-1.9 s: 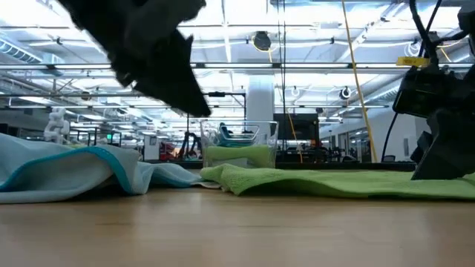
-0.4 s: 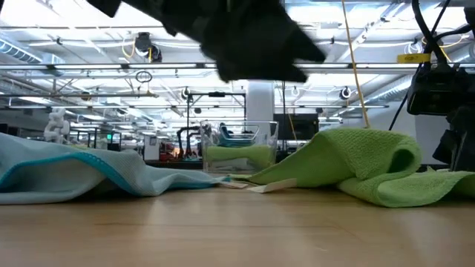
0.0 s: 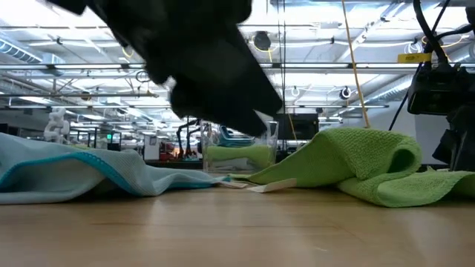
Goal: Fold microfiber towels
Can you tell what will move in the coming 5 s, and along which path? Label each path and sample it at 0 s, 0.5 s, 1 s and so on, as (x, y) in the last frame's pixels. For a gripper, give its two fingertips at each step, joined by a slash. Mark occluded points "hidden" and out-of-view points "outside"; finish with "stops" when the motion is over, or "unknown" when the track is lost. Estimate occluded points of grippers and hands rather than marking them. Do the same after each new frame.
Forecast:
green microfiber towel: (367, 171) (367, 171) (371, 174) (366, 171) (345, 180) (345, 180) (345, 180) (345, 180) (346, 181) (347, 184) (347, 185)
robot's left gripper: (267, 133)/(281, 113) (323, 186)/(349, 179) (369, 159)/(375, 154) (298, 147)/(298, 144) (194, 163)/(191, 148) (232, 146)/(245, 141) (228, 177)/(245, 172) (223, 185)/(239, 183) (230, 195)/(231, 196) (211, 160)/(211, 161) (217, 156)/(217, 156)
robot's right gripper: (469, 231)/(468, 231) (463, 226)/(463, 227) (463, 226)/(462, 226) (452, 222)/(452, 222) (460, 197)/(459, 199) (474, 148)/(456, 163) (443, 133)/(423, 149) (441, 135)/(420, 150) (400, 111)/(388, 126) (387, 163)/(395, 166) (378, 153)/(392, 157)

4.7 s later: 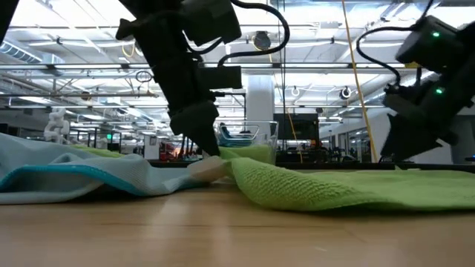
green microfiber towel: (347, 185) (347, 185) (347, 185) (345, 182) (343, 174) (335, 167) (332, 157) (336, 148) (340, 151) (341, 163) (341, 174)
robot's left gripper: (215, 157)/(215, 157) (218, 154)/(218, 155) (218, 154)/(218, 155) (208, 156)/(208, 156) (228, 135)/(228, 135) (228, 105)/(228, 105) (216, 98)/(215, 98) (216, 80)/(215, 80) (220, 103)/(219, 103) (221, 121)/(220, 121) (228, 123)/(227, 123)
robot's right gripper: (381, 161)/(393, 165) (387, 165)/(401, 167) (392, 182)/(403, 180) (400, 180)/(401, 180) (395, 163)/(396, 163) (387, 142)/(387, 142) (428, 140)/(428, 140) outside outside outside outside

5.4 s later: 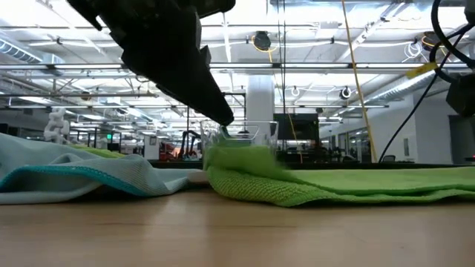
green microfiber towel: (341, 183) (341, 184) (342, 184) (345, 184) (351, 181) (348, 182) (343, 184) (338, 185) (340, 186) stops
robot's left gripper: (230, 124)/(228, 120) (214, 126)/(209, 116) (190, 158)/(191, 155) (230, 181)/(232, 191) (293, 132)/(295, 117) (192, 211)/(182, 210) (215, 186)/(219, 196) (193, 126)/(191, 126) (279, 152)/(292, 148) (253, 170)/(254, 170) (241, 126)/(244, 128)
robot's right gripper: outside outside outside/(469, 108) (428, 81)/(406, 102) (388, 141)/(372, 152) (398, 137)/(376, 149) (399, 135)/(377, 148) (386, 164)/(368, 171) (380, 206)/(363, 206) (375, 192)/(361, 192) (384, 127)/(367, 136)

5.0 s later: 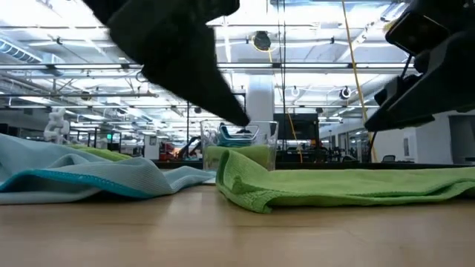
green microfiber towel: (343, 185) (343, 185) (343, 185) (344, 183) (341, 171) (338, 164) (338, 156) (342, 143) (346, 133) (351, 129) (360, 137)
robot's left gripper: (241, 126)/(244, 128) (229, 116)/(206, 130) (266, 172)/(241, 209) (262, 195)/(261, 197) (275, 152)/(275, 151) (282, 134)/(282, 133) (298, 110)/(297, 107) (260, 131)/(251, 141) (239, 148)/(235, 184) (235, 164)/(240, 185) (238, 181)/(238, 182)
robot's right gripper: (384, 127)/(367, 136) (380, 130)/(365, 140) (365, 110)/(353, 124) (352, 98)/(343, 113) (314, 117)/(302, 124) (305, 164)/(295, 159) (290, 161)/(288, 160) (305, 156)/(304, 156) (317, 113)/(317, 113) (318, 108)/(318, 108) (341, 107)/(331, 111)

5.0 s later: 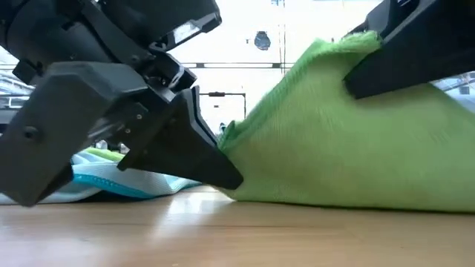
green microfiber towel: (360, 137) (364, 139) (364, 141) (364, 149) (364, 156) (367, 157) (366, 146) (350, 93) (317, 93) (333, 102) (350, 111)
robot's left gripper: (238, 181)/(238, 182) (239, 190)/(239, 191) (240, 195)/(240, 195) (239, 197)/(239, 198) (239, 197)/(239, 198) (241, 199)/(241, 200) (239, 190)/(239, 190) outside outside outside outside
robot's right gripper: (341, 107)/(331, 111) (355, 113)/(333, 116) (364, 94)/(337, 101) (334, 115)/(315, 119) (341, 118)/(339, 118) (357, 146)/(318, 148) (322, 134)/(320, 134) outside outside outside outside

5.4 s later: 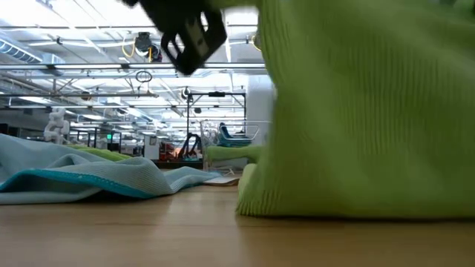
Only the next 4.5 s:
green microfiber towel: (364, 119) (353, 140) (343, 158) (333, 161) (319, 163) (318, 170) (318, 173) (319, 175) (319, 172) (318, 165)
robot's left gripper: outside (270, 88)/(270, 87) (243, 144)/(243, 144) (245, 147)/(246, 147) (244, 146)/(245, 146) (239, 142)/(247, 145) (251, 130)/(259, 132) (272, 163)/(276, 165) (272, 134)/(276, 134) (256, 165)/(260, 168)
robot's right gripper: (468, 48)/(468, 49) (382, 92)/(382, 92) (323, 120)/(323, 120) (318, 136)/(318, 136) (315, 139)/(315, 139) (315, 143)/(320, 142) (321, 121)/(325, 122) (303, 155)/(304, 155) (309, 173)/(309, 173) (313, 138)/(313, 138)

